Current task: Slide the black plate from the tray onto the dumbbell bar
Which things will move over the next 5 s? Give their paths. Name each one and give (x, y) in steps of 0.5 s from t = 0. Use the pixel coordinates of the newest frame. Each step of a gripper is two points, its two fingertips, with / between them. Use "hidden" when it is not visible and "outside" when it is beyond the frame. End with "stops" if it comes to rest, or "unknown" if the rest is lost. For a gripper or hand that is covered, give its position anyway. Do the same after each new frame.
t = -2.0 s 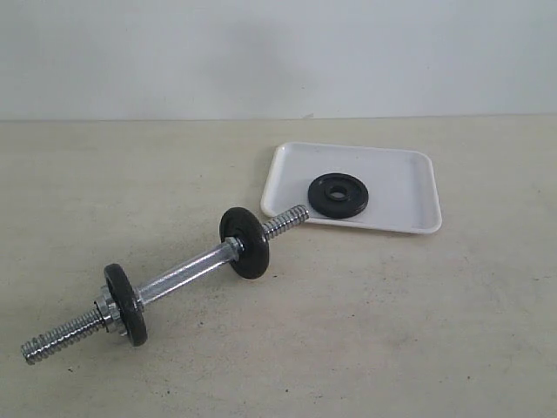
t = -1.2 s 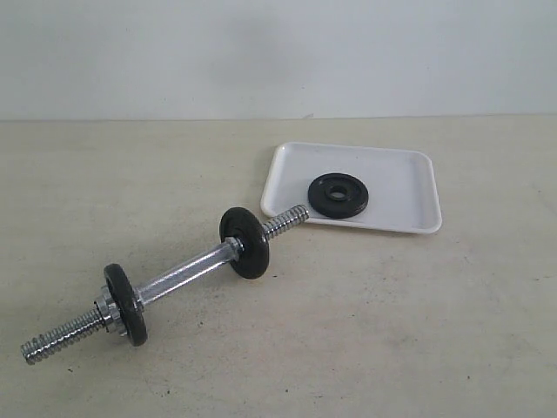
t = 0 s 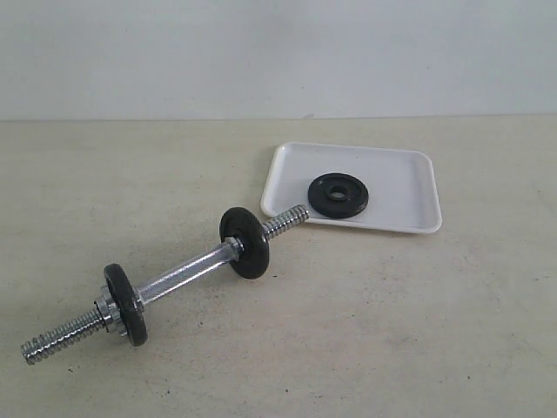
robot's left gripper: outside outside outside outside (14, 23)/(17, 27) (115, 134)/(149, 176) (133, 168)/(178, 229) (180, 235)/(214, 288) (192, 253)/(224, 301) (196, 258)/(228, 305) (198, 268)/(228, 314)

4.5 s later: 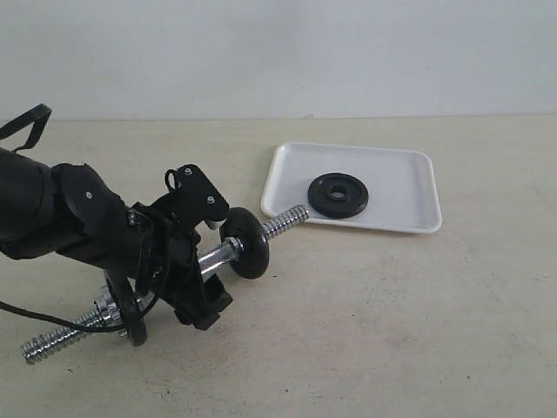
chrome dumbbell bar with plates: (181, 276) (181, 276) (181, 276) (183, 280) (183, 280) (187, 279) (189, 278) (190, 275) (185, 252) (162, 224) (160, 220)
robot's left gripper: (196, 258)/(228, 305) (198, 268)/(228, 314) (203, 274)/(225, 306) (209, 282)/(219, 297) (210, 280)/(220, 296) (214, 252)/(225, 268) (217, 263)/(227, 280) (218, 261)/(228, 277) (213, 236)/(225, 250) (180, 198)/(195, 211) (180, 201)/(195, 214)
robot's right gripper: outside outside outside outside outside outside outside outside (429, 48)/(454, 47) (395, 23)/(424, 52) (394, 18)/(406, 21)

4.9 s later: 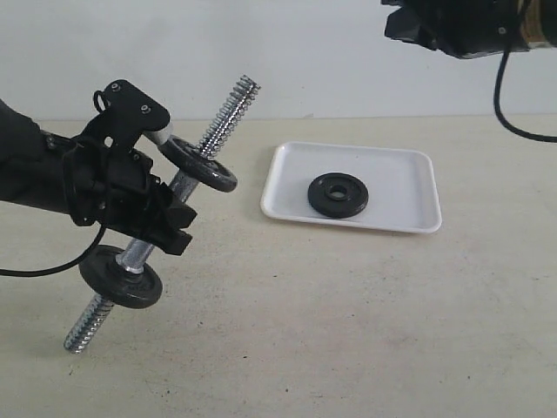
robot's right gripper: (385, 27)/(397, 31) (396, 18)/(409, 21) (349, 50)/(364, 55) (291, 62)/(367, 71) (317, 61)/(395, 71) (307, 144)/(371, 119) (449, 36)/outside (388, 168)/(464, 134) (334, 196)/(402, 175) (317, 159)/(383, 143) (313, 189)/(376, 174)

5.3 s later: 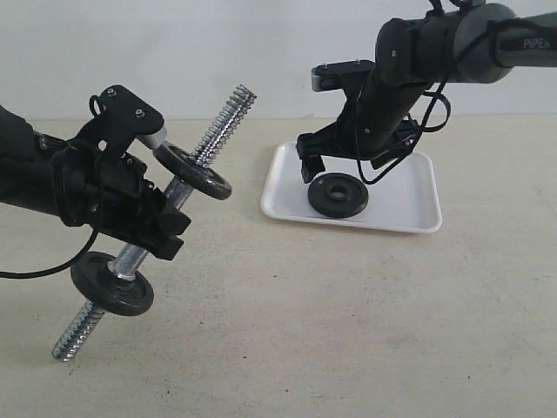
black weight plate: (338, 195) (338, 195) (338, 195) (339, 195) (347, 194) (353, 192) (352, 192) (352, 192) (353, 193) (353, 193) (358, 195)
robot's right gripper: (307, 179)/(369, 168) (300, 170)/(364, 164) (314, 187)/(378, 183) (310, 198)/(373, 198) (327, 210)/(392, 204) (321, 203)/(385, 197) (319, 202)/(383, 198) (319, 207)/(382, 201) (322, 210)/(385, 204) (325, 212)/(379, 206) (328, 207)/(384, 201)

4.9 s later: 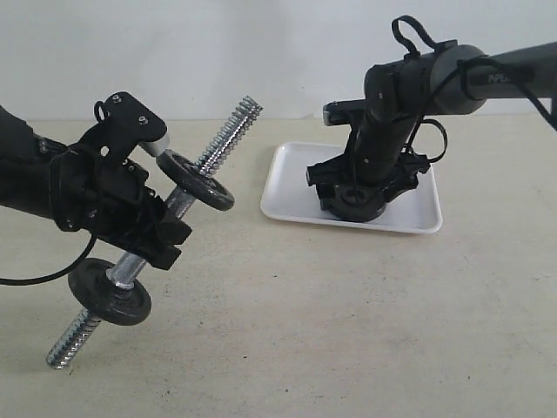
chrome dumbbell bar with plates: (153, 235) (153, 236) (153, 236) (151, 244) (147, 245) (146, 252) (146, 253) (146, 253) (147, 251) (146, 250) (143, 249)
black weight plate: (356, 199) (365, 178) (357, 180) (324, 139) (313, 135) (294, 143) (285, 148) (277, 154) (273, 156) (265, 162) (260, 161)
robot's left gripper: (176, 217)/(189, 230) (176, 218)/(188, 231) (176, 218)/(188, 231) (175, 227)/(187, 241) (171, 228)/(181, 244) (172, 239)/(182, 255) (172, 235)/(182, 251) (172, 235)/(182, 251) (172, 233)/(182, 248) stops
robot's right gripper: (325, 207)/(380, 201) (333, 187)/(391, 179) (323, 173)/(375, 188) (298, 115)/(335, 156) (289, 110)/(326, 156) (273, 115)/(312, 161) (254, 125)/(296, 169) (250, 129)/(293, 172) (241, 133)/(286, 174) (237, 138)/(283, 177) (220, 146)/(268, 177)

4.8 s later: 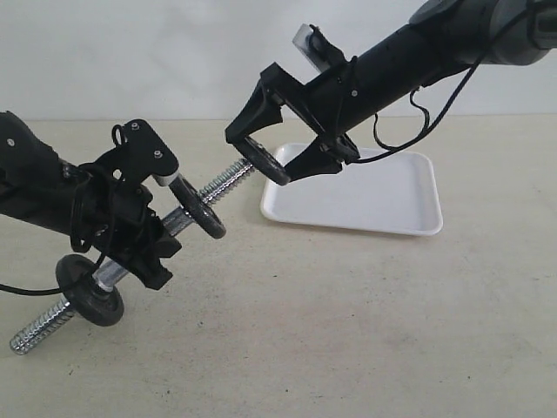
chrome dumbbell bar with plates: (144, 249) (141, 249) (144, 241) (144, 240) (146, 237) (151, 245) (152, 248) (152, 248) (152, 248) (157, 246) (180, 236)
black weight plate: (261, 160) (259, 161) (259, 151) (259, 150) (257, 149) (225, 185) (215, 197) (215, 198) (215, 198) (213, 188) (220, 168)
robot's left gripper: (171, 232)/(181, 247) (169, 231)/(180, 246) (169, 225)/(180, 240) (169, 224)/(180, 239) (172, 217)/(183, 232) (174, 211)/(186, 224) (178, 228)/(189, 242) (178, 228)/(189, 242) (178, 228)/(189, 242) (177, 229)/(189, 241) (204, 190)/(220, 194)
robot's right gripper: (224, 142)/(271, 177) (219, 147)/(267, 177) (217, 133)/(267, 164) (217, 134)/(267, 164) (216, 132)/(266, 160) (180, 113)/(239, 163) (172, 98)/(231, 154) (183, 101)/(238, 144) (244, 74)/(288, 126) (251, 5)/(253, 7) outside

